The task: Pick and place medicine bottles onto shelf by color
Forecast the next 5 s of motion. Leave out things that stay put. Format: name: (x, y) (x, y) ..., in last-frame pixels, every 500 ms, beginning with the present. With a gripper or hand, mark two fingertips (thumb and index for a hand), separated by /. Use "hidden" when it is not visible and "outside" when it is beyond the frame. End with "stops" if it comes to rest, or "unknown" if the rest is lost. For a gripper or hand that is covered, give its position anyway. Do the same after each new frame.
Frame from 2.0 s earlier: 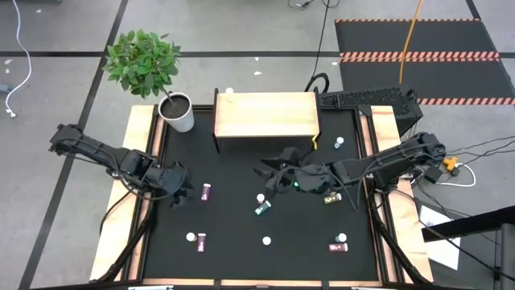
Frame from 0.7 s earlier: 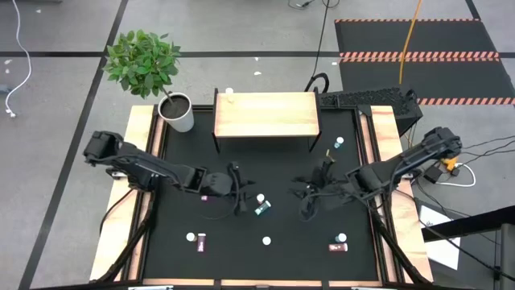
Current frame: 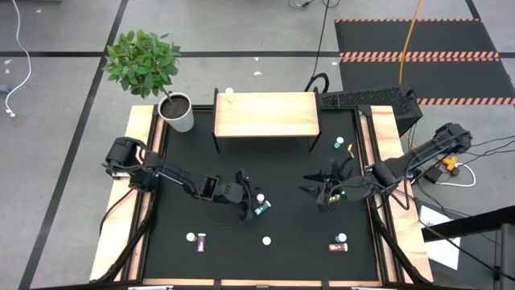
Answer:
red-brown bottle with white cap: (261, 199) (261, 199) (261, 199) (261, 198) (264, 193) (271, 172) (266, 122) (257, 92) (252, 92) stops
left gripper: (260, 205)/(262, 188) (262, 204)/(263, 190) (263, 203)/(264, 192) (264, 202)/(264, 195) (266, 197)/(267, 191) (272, 176)/(273, 170) (267, 126)/(269, 121) (258, 96)/(261, 90) (252, 96)/(255, 90) stops
right gripper: (299, 188)/(303, 177) (299, 186)/(303, 176) (299, 186)/(303, 176) (299, 186)/(303, 175) (300, 184)/(304, 173) (305, 174)/(310, 163) (308, 148)/(314, 139) (311, 124)/(319, 117) (312, 116)/(320, 109) stops

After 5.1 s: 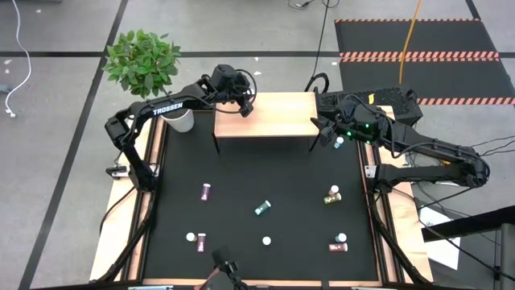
green bottle with white cap: (262, 208) (262, 208) (262, 208) (262, 208) (262, 208) (262, 208) (262, 208) (262, 208) (266, 196) (270, 184) (274, 172)
left gripper: (249, 99)/(254, 93) (250, 101)/(253, 89) (252, 89)/(247, 76) (257, 108)/(253, 93) (259, 159)/(257, 144) (262, 197)/(259, 183) (264, 205)/(260, 193) (266, 213)/(261, 204) (270, 199)/(266, 191) (275, 185)/(271, 178) (279, 171)/(277, 165)
right gripper: (310, 118)/(318, 111) (310, 118)/(318, 111) (310, 118)/(318, 111) (310, 117)/(318, 111) (308, 126)/(314, 118) (306, 136)/(312, 127) (307, 145)/(312, 137) (308, 155)/(312, 147) (308, 153)/(311, 146) stops
operator's hand: (225, 280)/(218, 268) (223, 279)/(216, 267) (216, 286)/(208, 276) outside outside outside outside outside outside outside outside

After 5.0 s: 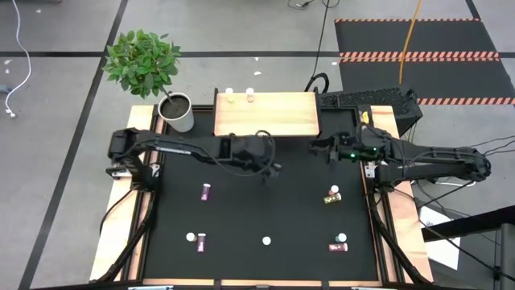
green bottle with white cap: (274, 172) (283, 147) (287, 132) stops
left gripper: (279, 171)/(277, 165) (289, 143)/(287, 136) (293, 125)/(291, 117) (292, 123)/(290, 115) (292, 126)/(289, 118) (290, 129)/(285, 120) (288, 135)/(282, 122) (286, 137)/(282, 122) (287, 132)/(283, 119) stops
right gripper: (308, 149)/(310, 142) (298, 142)/(298, 136) (291, 139)/(290, 132) (288, 138)/(289, 131) (287, 138)/(288, 131) (287, 137)/(287, 132) (286, 138)/(286, 132) (286, 138)/(286, 132) stops

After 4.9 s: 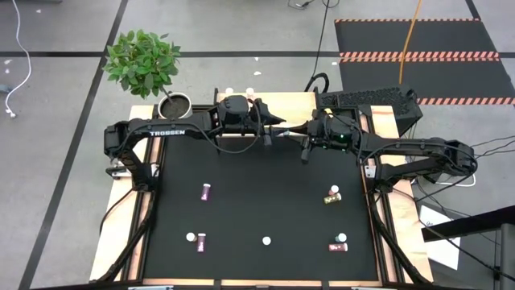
green bottle with white cap: (285, 131) (284, 126) (279, 105) (278, 91) (274, 93) (272, 93) stops
left gripper: (289, 130)/(286, 121) (287, 125)/(286, 118) (282, 105)/(280, 98) (283, 90)/(280, 83) (278, 93)/(275, 86) (276, 93)/(272, 86) (273, 93)/(269, 87) (273, 94)/(269, 87) (273, 95)/(269, 86) (274, 95)/(270, 85) (271, 90)/(268, 79)
right gripper: (285, 135)/(286, 129) (284, 135)/(287, 126) (291, 131)/(297, 120) (301, 126)/(309, 116) (303, 128)/(310, 119) (303, 128)/(310, 119) (303, 128)/(310, 119) (303, 128)/(310, 119) (303, 128)/(310, 119) (303, 128)/(310, 119) (302, 125)/(308, 115)

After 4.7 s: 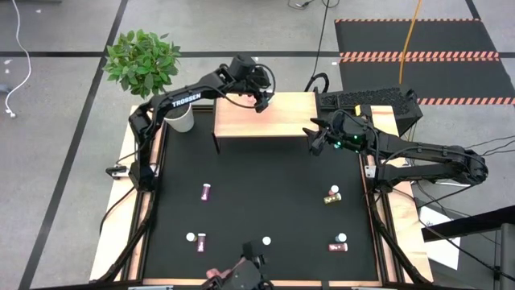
left gripper: (274, 95)/(270, 84) (270, 87)/(266, 76) (266, 82)/(260, 72) (246, 128)/(242, 117) (226, 174)/(224, 162) (218, 183)/(213, 174) (210, 193)/(202, 186) (213, 191)/(200, 188) (212, 192)/(199, 188) (208, 193)/(196, 192) (205, 195)/(194, 195)
right gripper: (303, 128)/(310, 119) (301, 122)/(307, 113) (302, 130)/(305, 121) (300, 151)/(303, 142) (299, 172)/(302, 163) (295, 184)/(300, 177) (291, 195)/(298, 191) (291, 196)/(298, 191) (292, 198)/(299, 193) (292, 195)/(298, 190) (292, 190)/(298, 185)
operator's hand: (248, 272)/(244, 259) (239, 283)/(233, 272) outside outside outside outside outside outside outside outside outside

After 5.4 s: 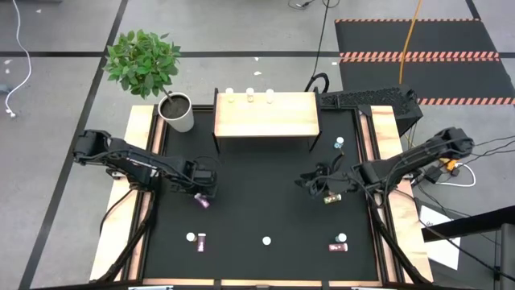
purple bottle with white cap: (202, 201) (200, 201) (199, 202) (199, 202) (205, 200) (224, 192) (242, 180) (250, 152) (254, 124) (259, 110) (266, 110)
left gripper: (206, 197)/(195, 197) (202, 196)/(193, 198) (201, 196)/(193, 200) (200, 197)/(192, 201) (207, 195)/(201, 198) (226, 189)/(224, 188) (244, 179)/(245, 175) (253, 151)/(253, 147) (257, 124)/(257, 119) (262, 111)/(261, 106) (269, 111)/(267, 106)
right gripper: (295, 182)/(300, 176) (294, 178)/(300, 172) (295, 176)/(301, 170) (296, 174)/(301, 168) (295, 172)/(299, 166) (290, 171)/(293, 164) (288, 169)/(287, 161) (288, 155)/(284, 147) (283, 136)/(277, 126) (263, 120)/(266, 108) (262, 121)/(266, 109)

